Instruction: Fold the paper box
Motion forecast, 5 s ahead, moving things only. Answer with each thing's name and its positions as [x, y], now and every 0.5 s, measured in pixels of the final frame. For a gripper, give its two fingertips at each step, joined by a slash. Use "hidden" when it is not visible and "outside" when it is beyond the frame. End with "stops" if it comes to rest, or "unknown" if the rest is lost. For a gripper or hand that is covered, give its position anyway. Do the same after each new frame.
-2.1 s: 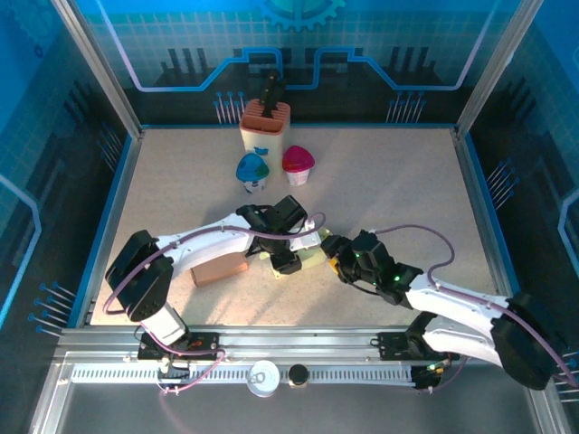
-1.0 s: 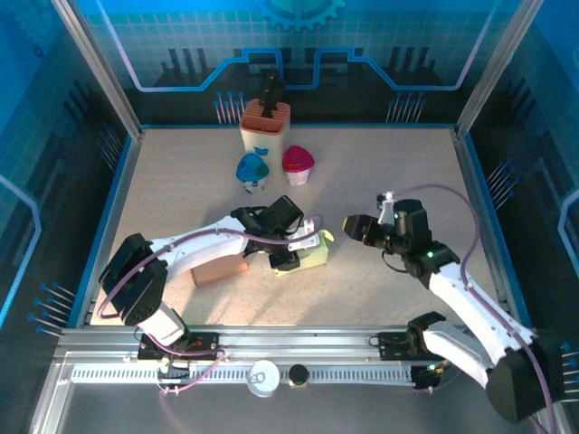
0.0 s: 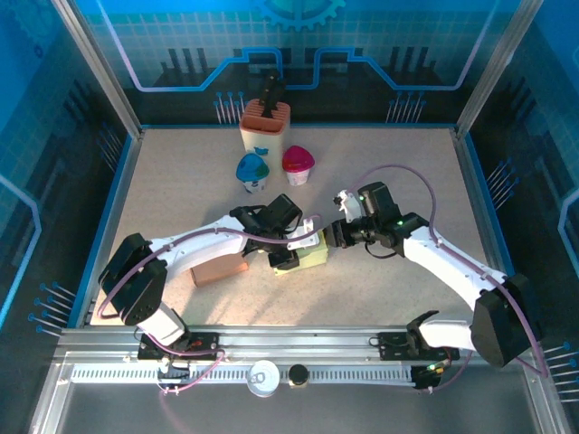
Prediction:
robot's left gripper: [291, 248]/[294, 262] [292, 247]/[295, 262] [292, 245]/[297, 260] [292, 242]/[299, 258] [291, 243]/[298, 260] [287, 231]/[302, 259] [249, 210]/[269, 223] [252, 232]/[266, 241] [258, 236]/[265, 241] [263, 240]/[265, 242] [265, 242]/[266, 243]

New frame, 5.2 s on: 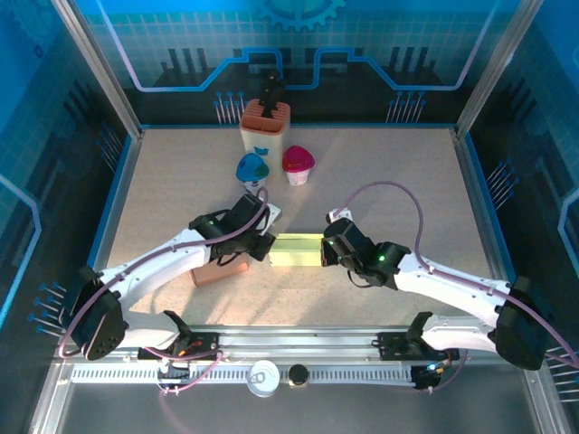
robot's left gripper: [266, 243]/[267, 243] [268, 243]/[269, 243] [268, 243]/[269, 243] [270, 240]/[270, 240] [269, 242]/[269, 242] [270, 245]/[270, 245] [271, 246]/[272, 246] [272, 248]/[272, 248] [272, 249]/[272, 249] [273, 250]/[273, 250] [268, 252]/[283, 254]
robot's right gripper: [327, 241]/[327, 241] [327, 240]/[327, 240] [327, 241]/[327, 241] [327, 240]/[327, 240] [326, 240]/[326, 240] [326, 243]/[326, 243] [313, 252]/[331, 251] [332, 246]/[347, 263] [321, 240]/[326, 267] [320, 242]/[322, 262] [320, 243]/[321, 259]

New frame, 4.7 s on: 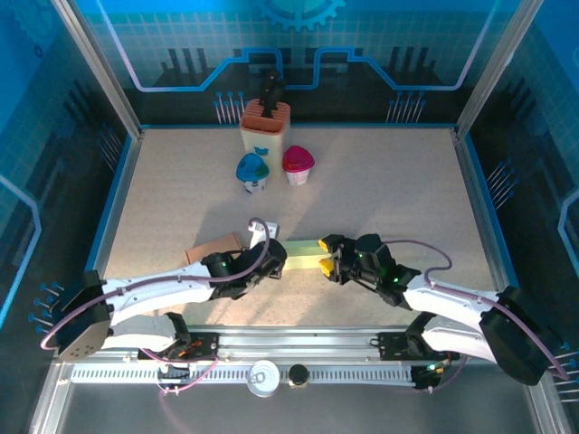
robot's left gripper: [269, 251]/[279, 253] [262, 248]/[279, 246] [268, 254]/[280, 252] [276, 253]/[281, 252] [277, 252]/[280, 251] [280, 256]/[282, 255] [278, 273]/[284, 273] [273, 268]/[284, 268] [228, 232]/[250, 219] [171, 221]/[198, 205] [173, 213]/[204, 207]
robot's right gripper: [320, 243]/[322, 261] [319, 243]/[320, 259] [320, 245]/[321, 259] [324, 245]/[326, 261] [330, 238]/[337, 263] [326, 234]/[331, 263] [321, 238]/[325, 258] [328, 244]/[336, 268] [355, 210]/[379, 224] [403, 220]/[436, 229] [388, 207]/[419, 209]

